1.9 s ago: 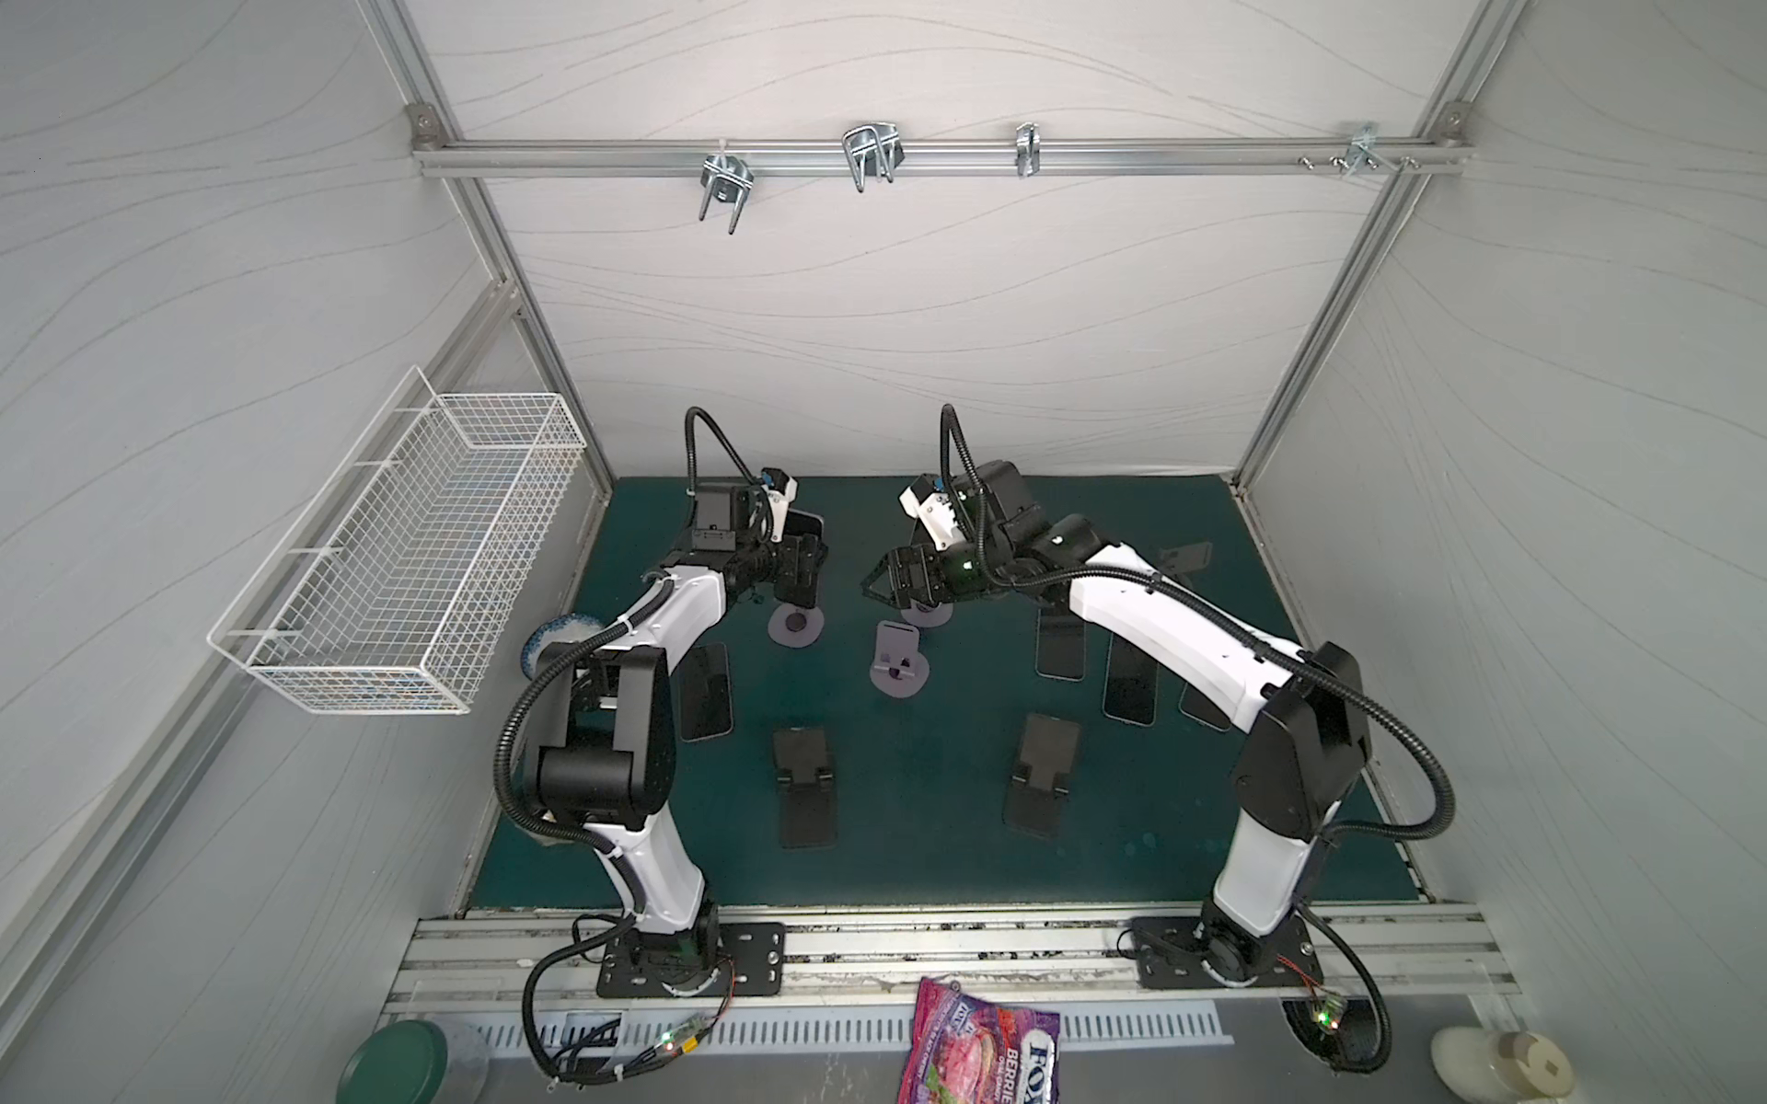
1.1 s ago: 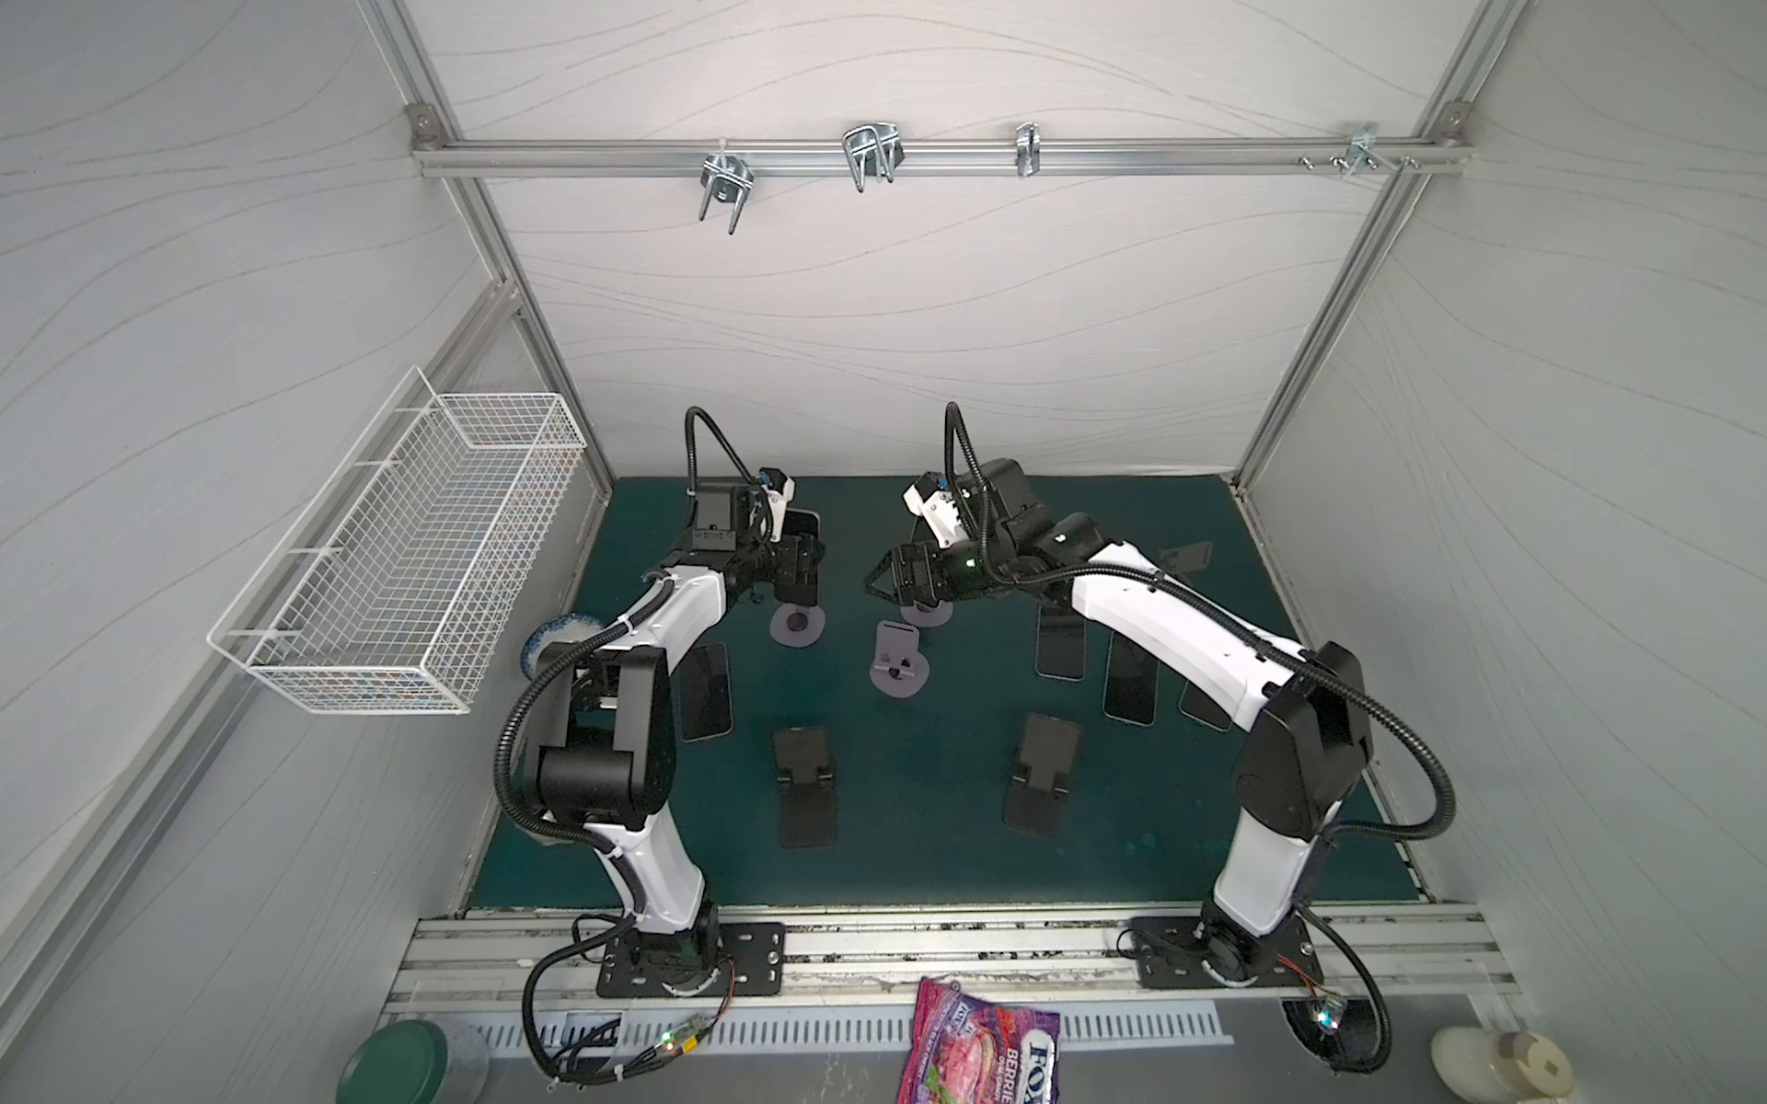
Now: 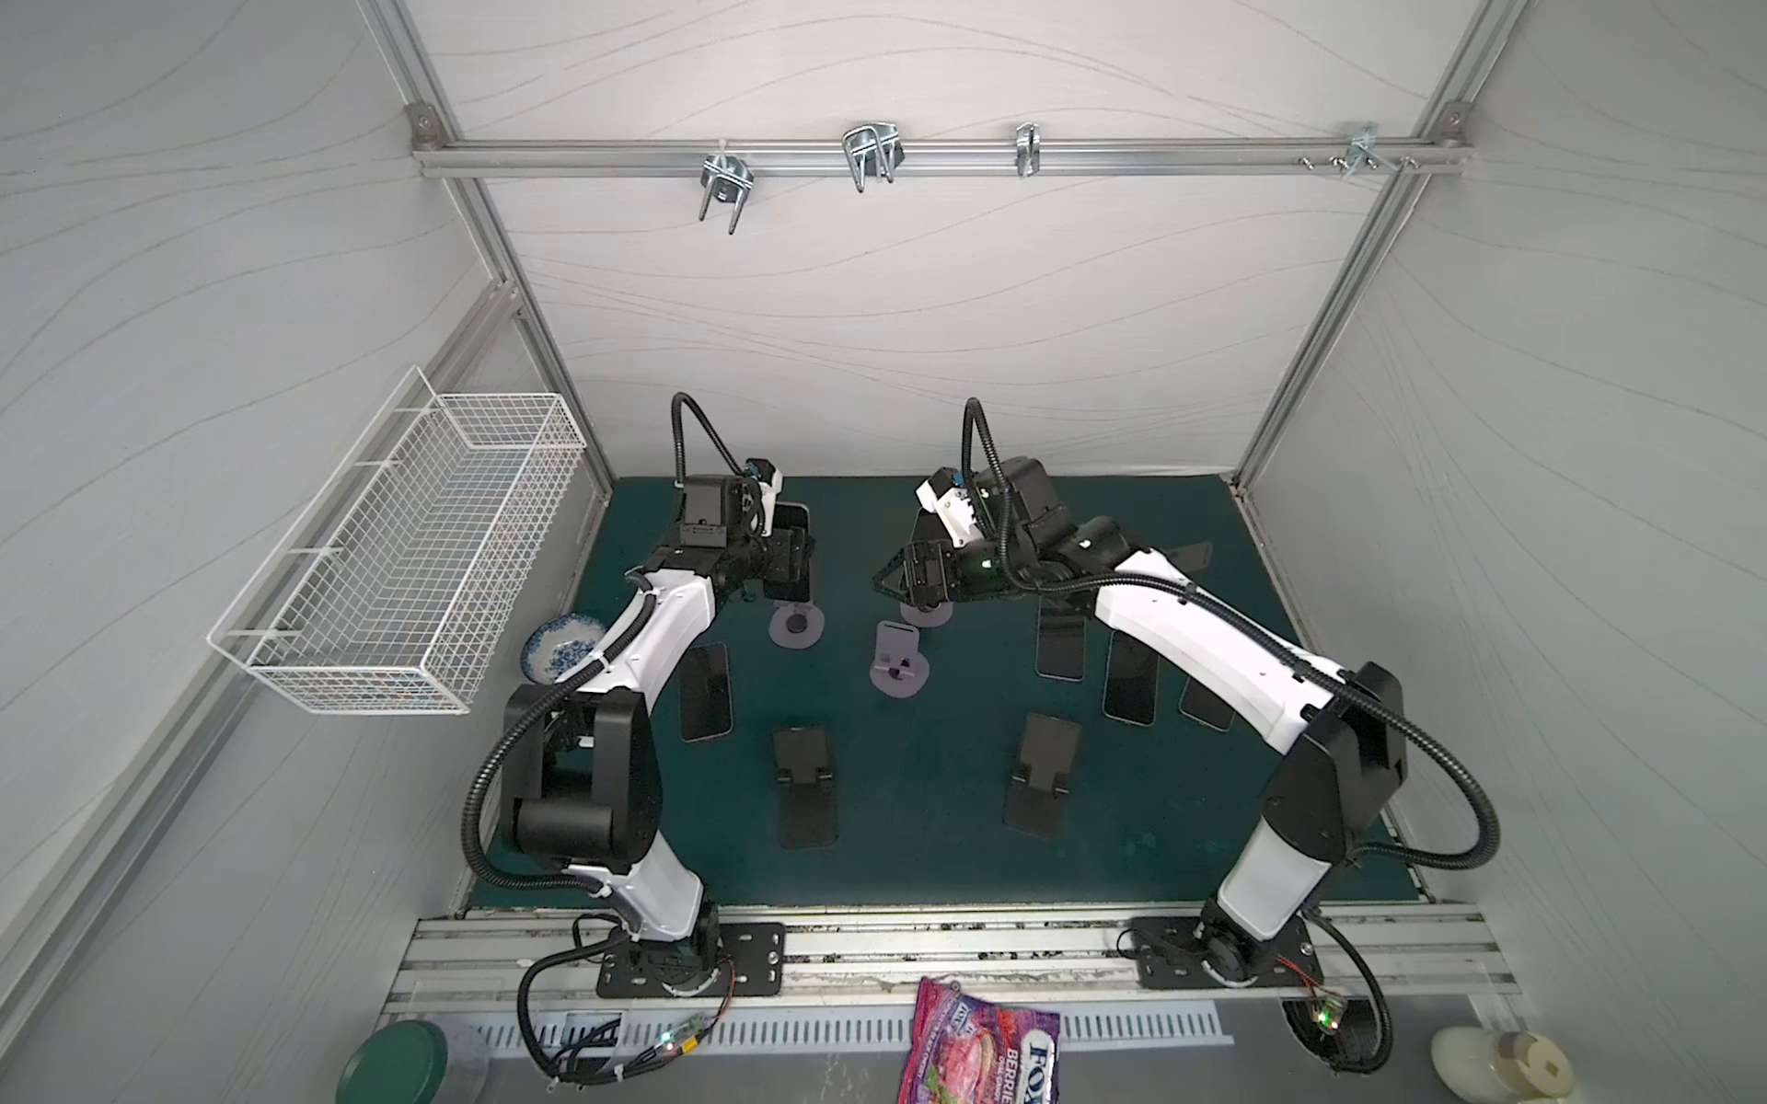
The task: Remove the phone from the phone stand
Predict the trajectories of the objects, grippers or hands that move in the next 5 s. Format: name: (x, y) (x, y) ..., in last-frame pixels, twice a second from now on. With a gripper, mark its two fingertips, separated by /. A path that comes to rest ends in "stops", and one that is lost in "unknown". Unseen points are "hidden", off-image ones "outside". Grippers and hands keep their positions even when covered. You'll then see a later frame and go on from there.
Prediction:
black smartphone: (787, 552) (770, 549) (795, 566) (829, 625) (863, 685) (894, 730) (916, 762) (926, 785) (932, 793) (938, 801) (941, 806)
left gripper: (812, 541)/(809, 560) (795, 535)/(795, 558) (820, 549)/(823, 571) (856, 604)/(856, 627) (892, 660)/(889, 682) (924, 702)/(918, 724) (946, 734)/(936, 755) (956, 758)/(934, 773) (962, 768)/(927, 776) (968, 777)/(919, 779) (972, 787)/(914, 782)
right gripper: (875, 574)/(892, 596) (881, 574)/(897, 596) (922, 582)/(936, 607) (944, 606)/(960, 631) (967, 629)/(985, 654) (982, 643)/(1002, 668) (991, 643)/(1010, 667) (990, 640)/(1009, 665) (995, 638)/(1015, 663) stops

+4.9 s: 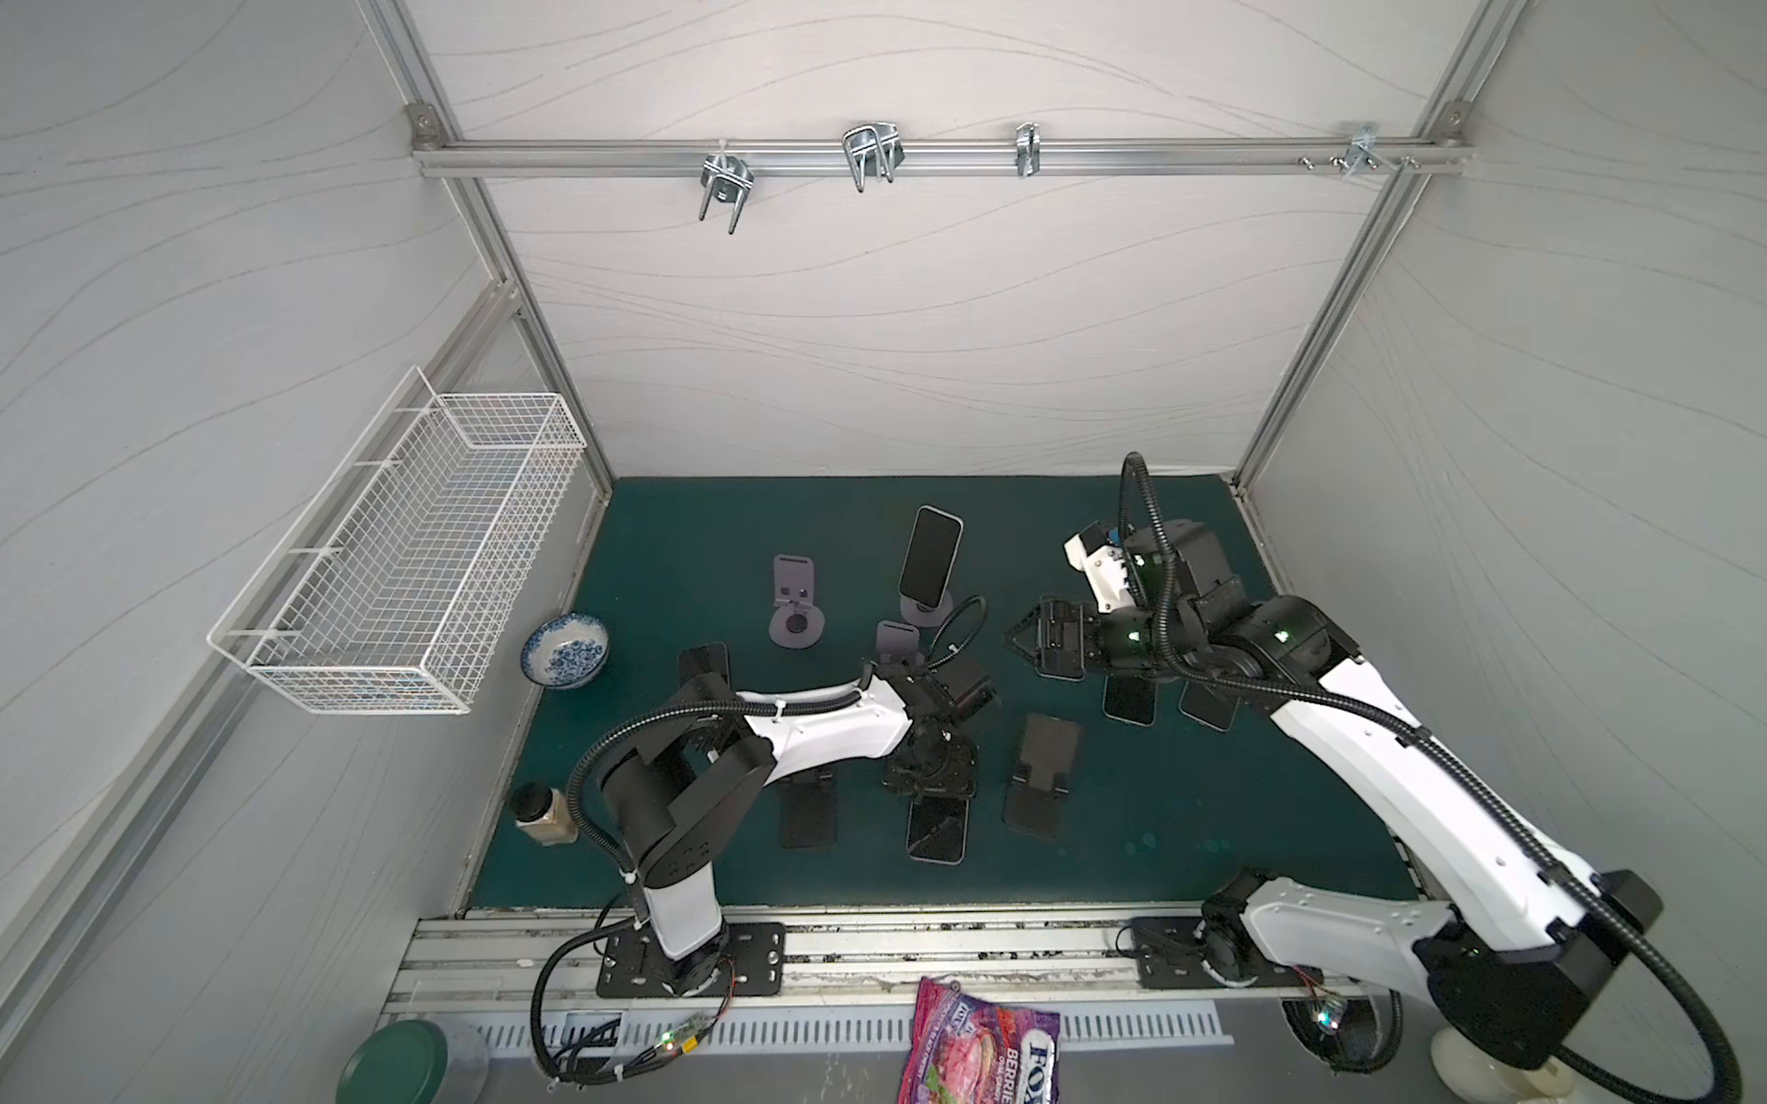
left gripper: (972, 787)/(914, 781) (972, 787)/(914, 784) (972, 787)/(911, 784) (970, 783)/(904, 779) (969, 775)/(900, 770) (975, 729)/(950, 745) (936, 671)/(925, 698) (906, 650)/(899, 678) (875, 629)/(873, 657) (890, 604)/(885, 630) (905, 578)/(898, 604)
right gripper: (1005, 635)/(1024, 660) (1002, 638)/(1022, 662) (999, 640)/(1019, 665) (999, 640)/(1019, 665) (999, 640)/(1019, 665) (1024, 624)/(1038, 651) (1044, 621)/(1055, 649) (1013, 610)/(1026, 638) (983, 599)/(997, 626) (995, 583)/(1011, 609) (1007, 567)/(1024, 591)

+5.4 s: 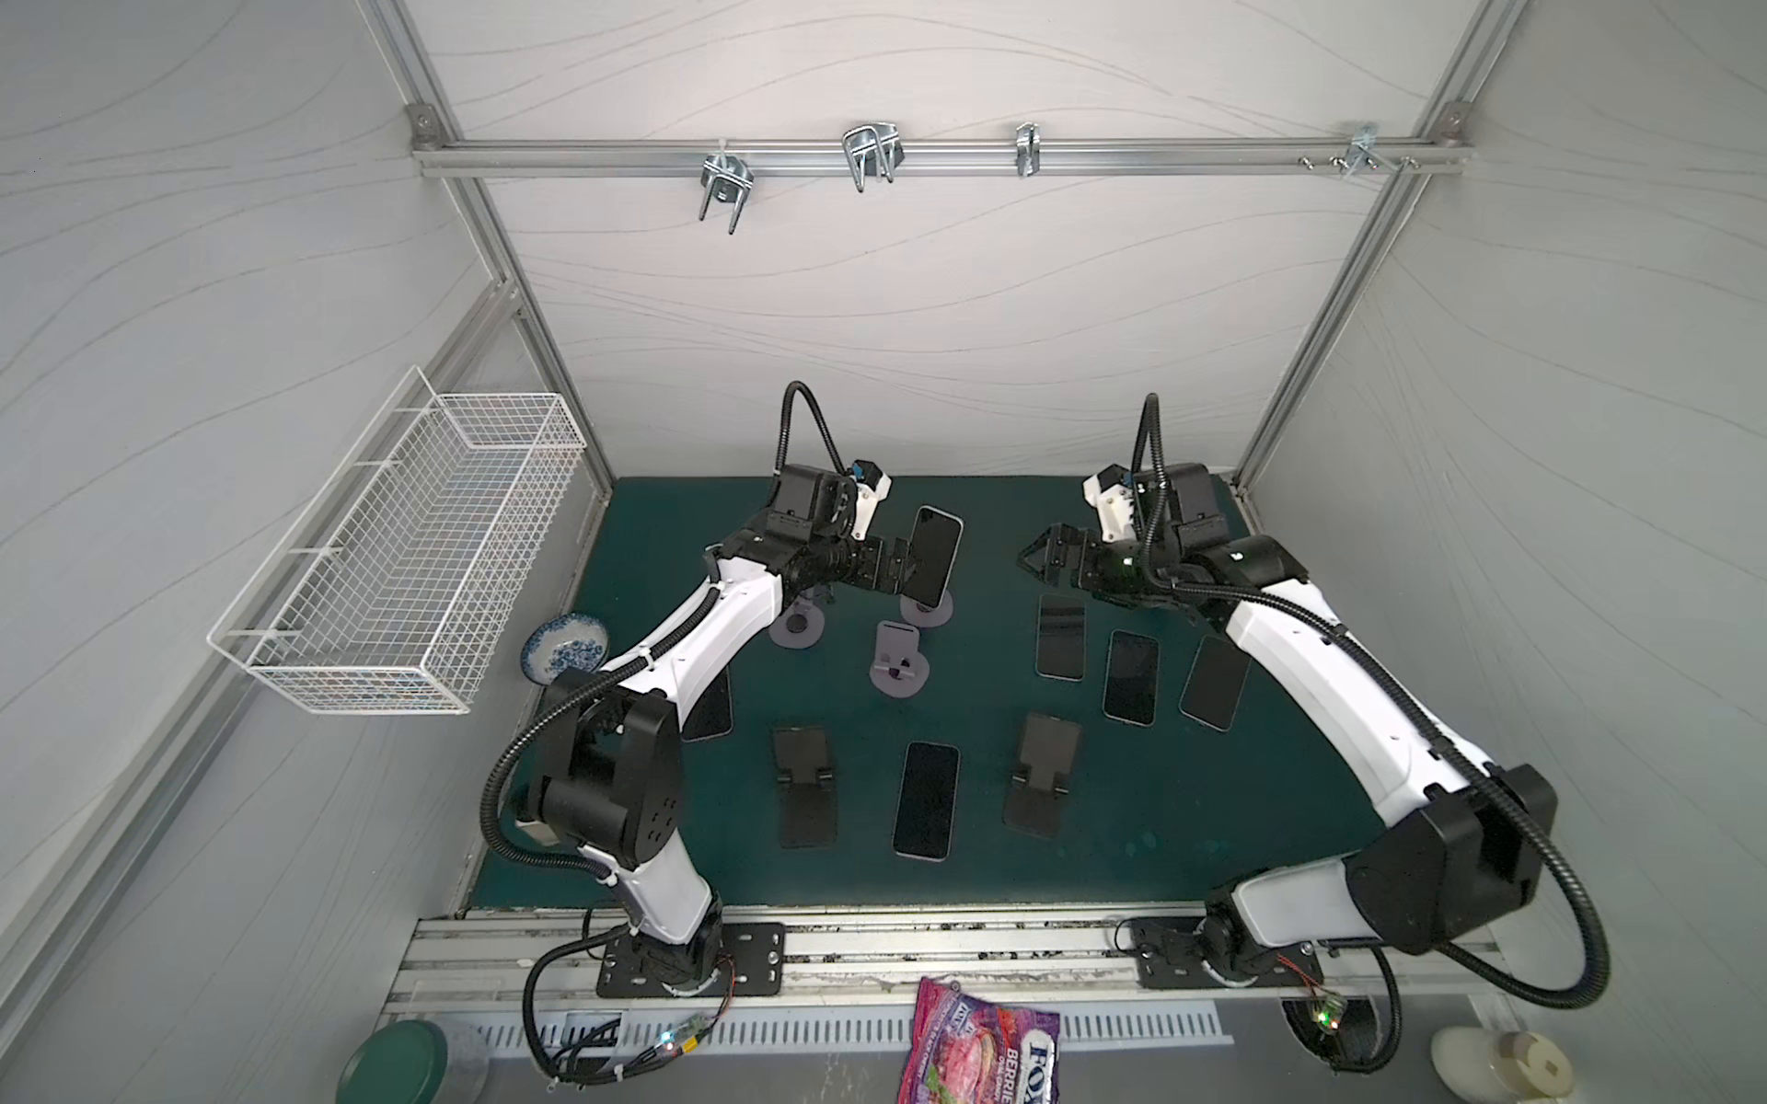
left gripper: (917, 558)/(908, 582) (919, 555)/(909, 580) (921, 553)/(910, 578) (922, 552)/(911, 577) (925, 549)/(914, 574) (928, 546)/(917, 571) (945, 545)/(933, 573) (957, 545)/(943, 572) (961, 542)/(948, 570) stops

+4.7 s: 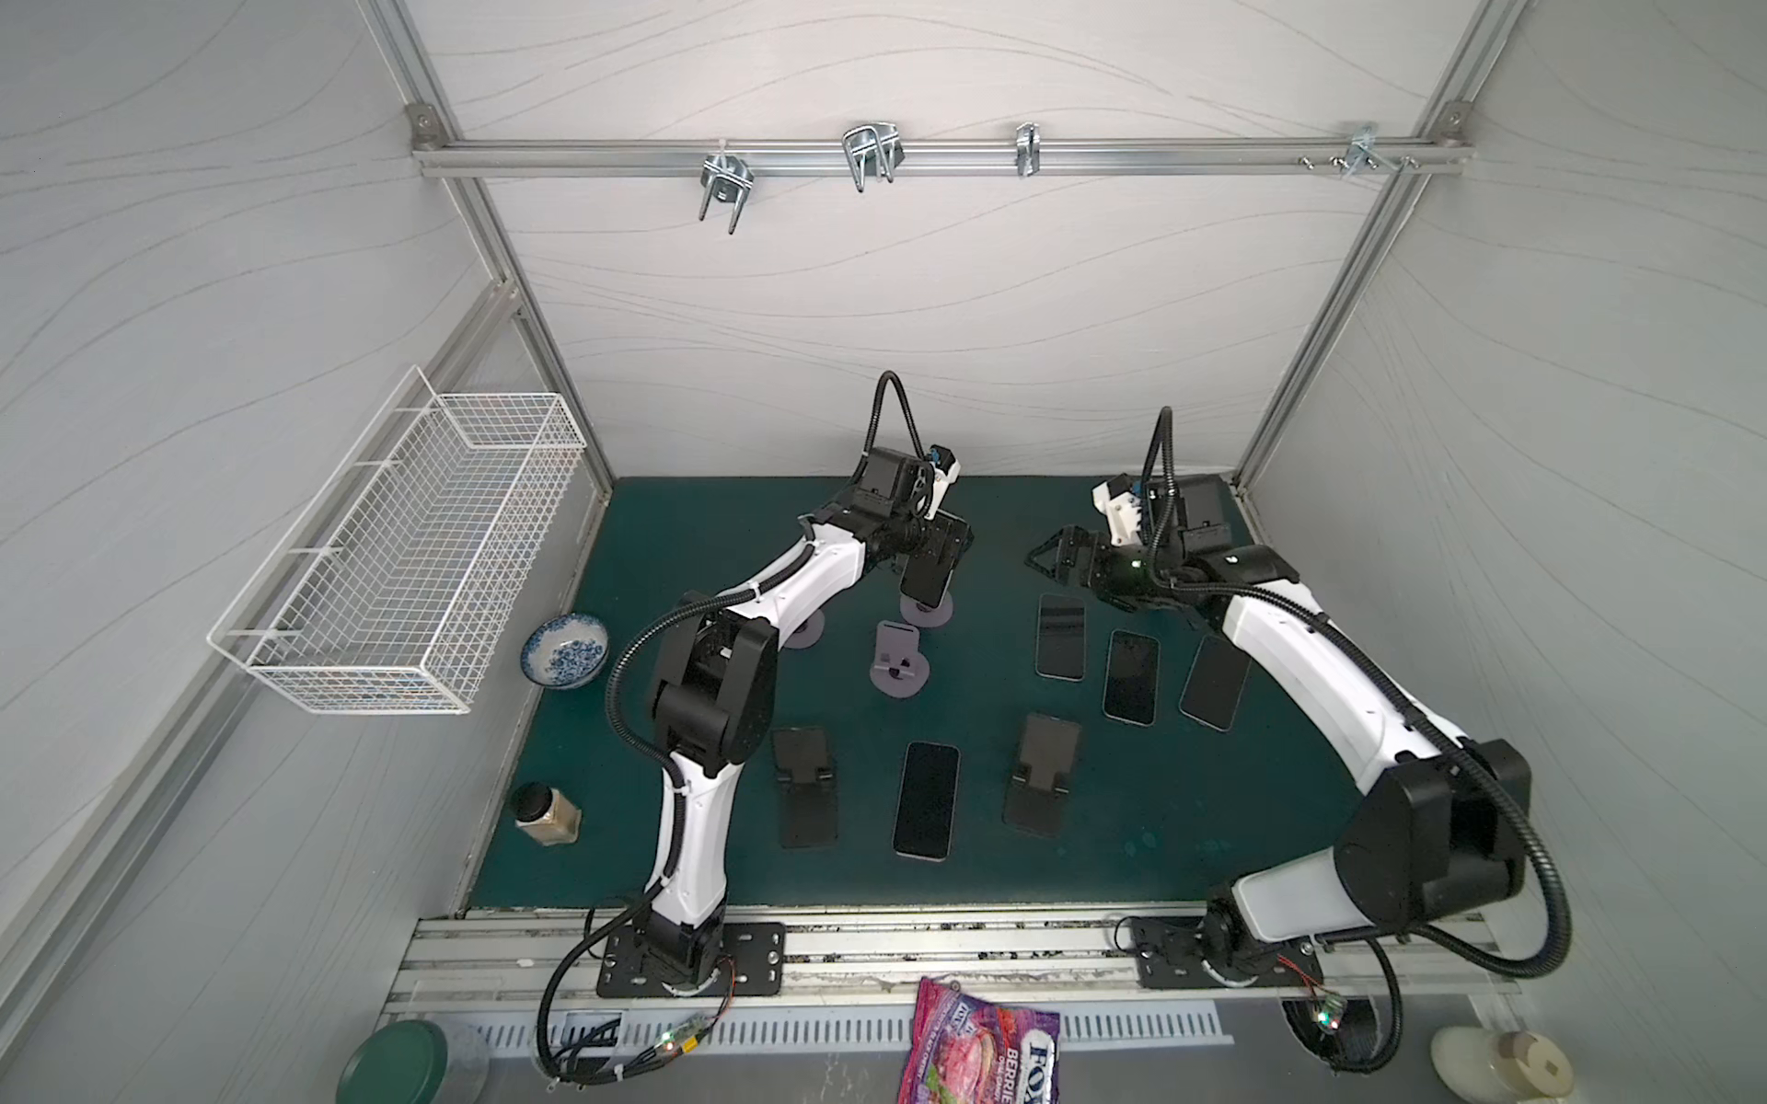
black smartphone with silver edge: (931, 555) (931, 555) (931, 555) (931, 555) (932, 554) (933, 552) (933, 554) (933, 553) (933, 541) (929, 518) (925, 513)
left gripper: (972, 535)/(955, 563) (966, 533)/(955, 558) (966, 533)/(955, 556) (966, 533)/(955, 555) (966, 530)/(955, 552) (966, 528)/(955, 550) (966, 529)/(955, 551) (966, 528)/(955, 550) (968, 514)/(958, 536) (962, 489)/(954, 511) (953, 480)/(947, 505)

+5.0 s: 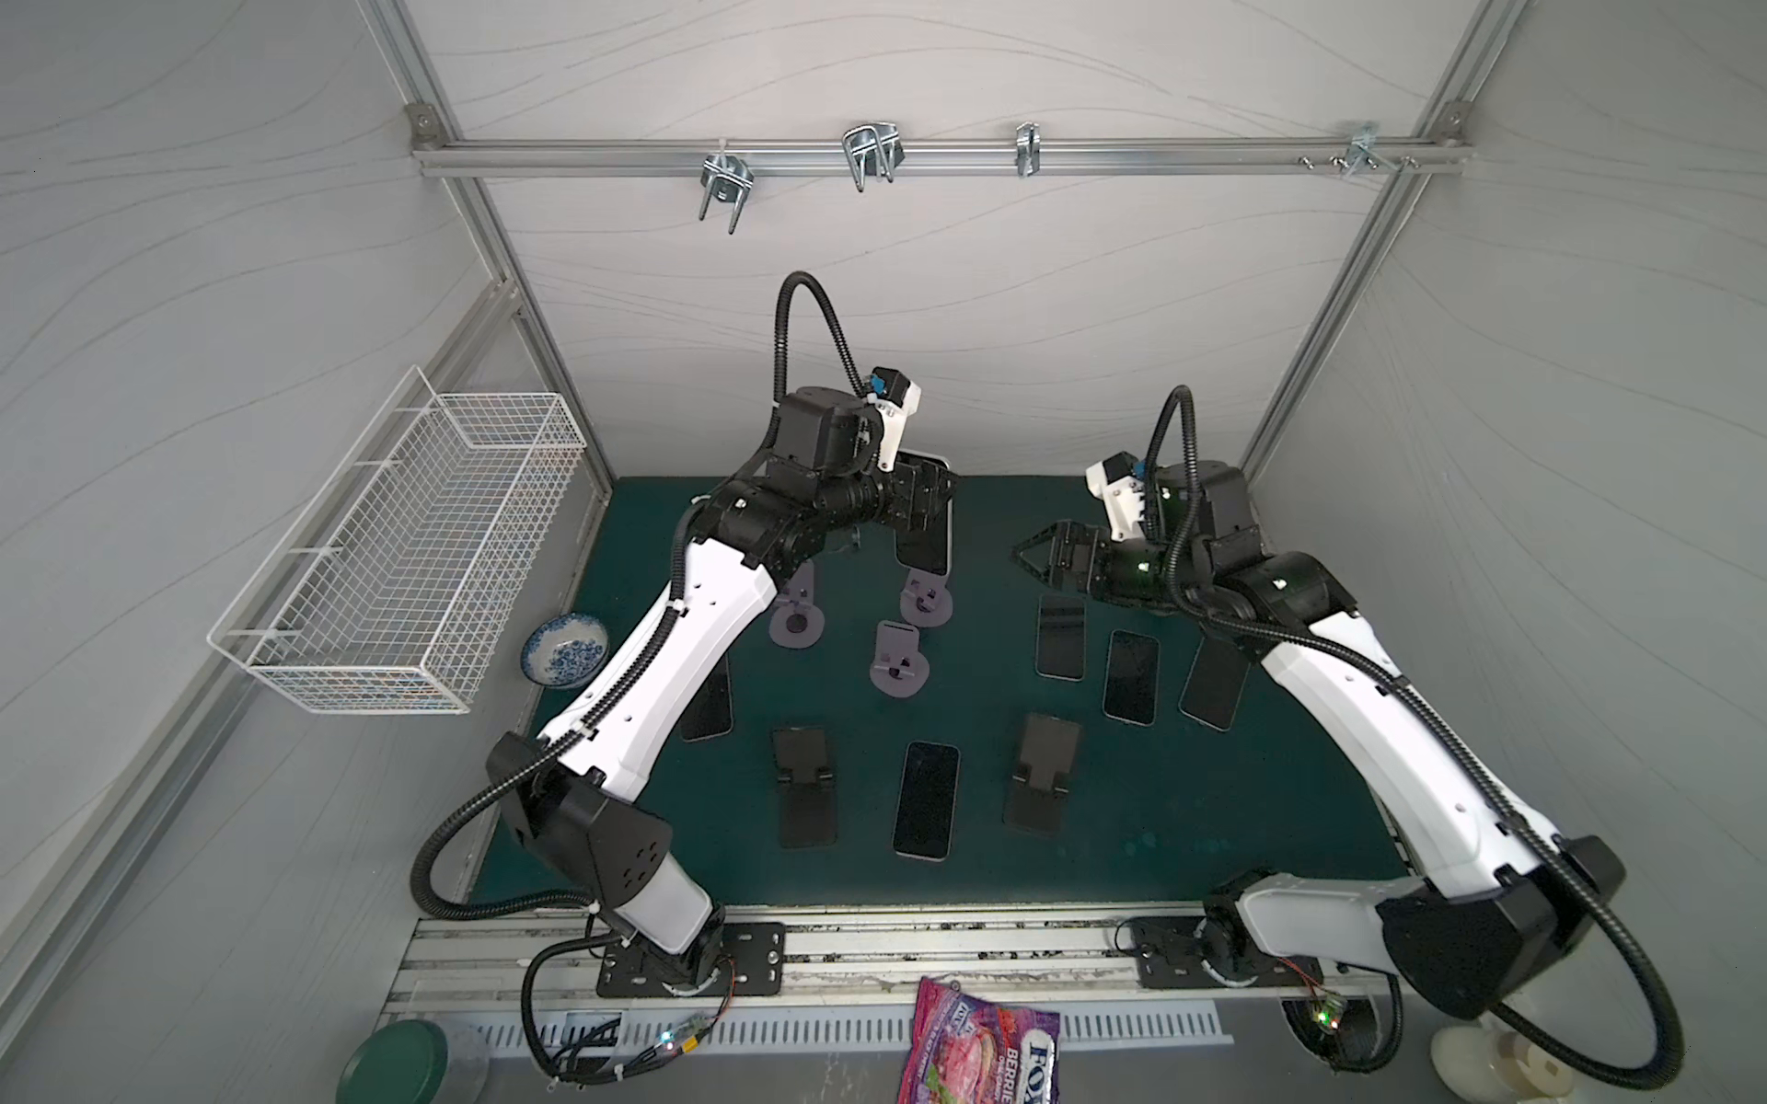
black smartphone with silver edge: (925, 513) (939, 588) (944, 618) (953, 634) (958, 632) (960, 639) (967, 645) (974, 652) (980, 658) stops
left gripper: (953, 480)/(947, 505) (975, 549)/(966, 574) (977, 577)/(969, 602) (986, 589)/(978, 612) (993, 584)/(983, 608) (998, 589)/(982, 610) (1004, 596)/(976, 610) (1011, 602)/(971, 610) (1016, 609)/(966, 611) (1016, 616)/(965, 617) (1016, 624)/(964, 624)
right gripper: (1011, 546)/(1030, 574) (1035, 580)/(1049, 610) (1044, 610)/(1057, 638) (1046, 607)/(1060, 635) (1047, 608)/(1061, 636) (1050, 610)/(1064, 638) (1055, 610)/(1070, 638) (1059, 610)/(1075, 638) (1065, 610)/(1081, 638) (1072, 610)/(1089, 638) (1079, 610)/(1096, 638)

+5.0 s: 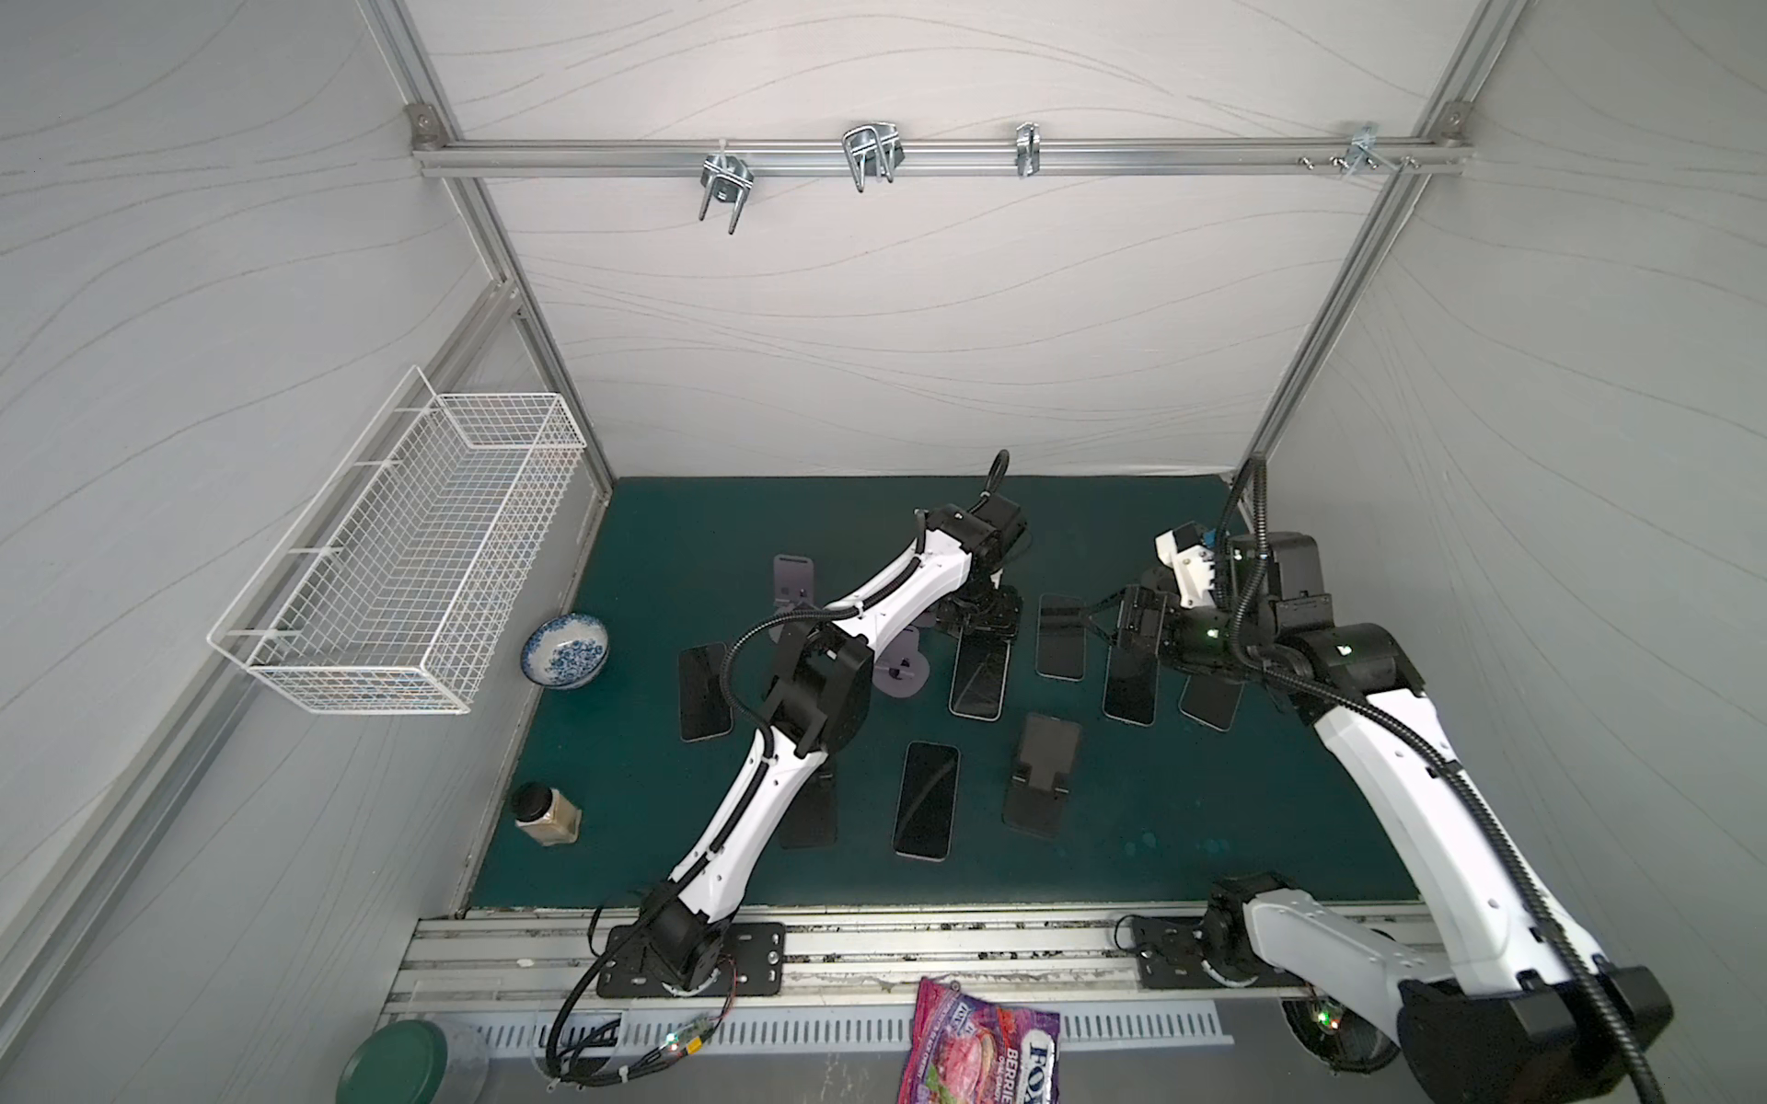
left gripper: (1016, 624)/(964, 624) (1016, 629)/(961, 629) (1016, 632)/(961, 632) (1019, 632)/(958, 632) (1026, 630)/(956, 627) (1027, 624)/(955, 618) (1027, 585)/(976, 593) (1017, 523)/(998, 549) (941, 507)/(934, 543) (790, 545)/(791, 583) (726, 591)/(729, 632)
right gripper: (1079, 610)/(1096, 638) (1085, 610)/(1102, 638) (1085, 615)/(1102, 640) (1082, 613)/(1099, 640) (1089, 609)/(1106, 637) (1093, 607)/(1110, 635) (1096, 596)/(1113, 623) (1102, 590)/(1121, 618) (1113, 581)/(1130, 611) (1129, 564)/(1139, 595) (1151, 566)/(1149, 599)

